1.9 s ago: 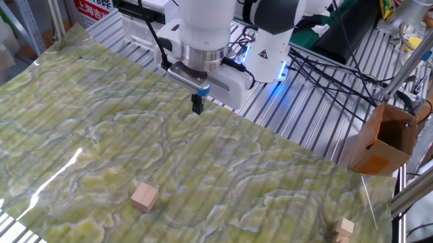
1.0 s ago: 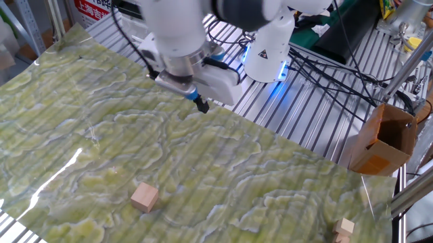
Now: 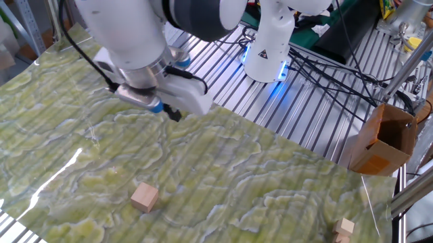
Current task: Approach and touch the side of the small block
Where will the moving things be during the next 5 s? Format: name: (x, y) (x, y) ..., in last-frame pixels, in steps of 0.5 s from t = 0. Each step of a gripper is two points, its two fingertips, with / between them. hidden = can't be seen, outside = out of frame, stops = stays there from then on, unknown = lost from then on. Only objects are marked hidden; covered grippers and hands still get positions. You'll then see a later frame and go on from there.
gripper: (175, 118)/(175, 118) (167, 119)/(167, 119) (140, 116)/(140, 116) (133, 115)/(133, 115) (132, 115)/(132, 115) (131, 115)/(131, 115) (124, 116)/(124, 116) (110, 132)/(110, 132) (108, 152)/(108, 152) (109, 164)/(109, 164) (109, 169)/(109, 169)

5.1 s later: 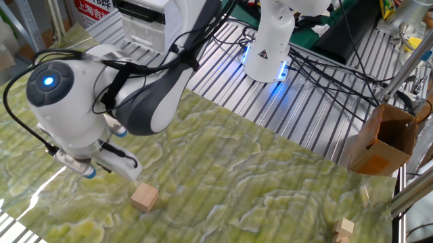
gripper: (109, 169)/(109, 169) (110, 168)/(110, 168) (107, 173)/(107, 173) (111, 175)/(111, 175) (119, 179)/(119, 179) (132, 182)/(132, 182) (134, 183)/(134, 183) (138, 184)/(138, 184) (137, 184)/(137, 184) (128, 178)/(128, 178) (116, 170)/(116, 170)

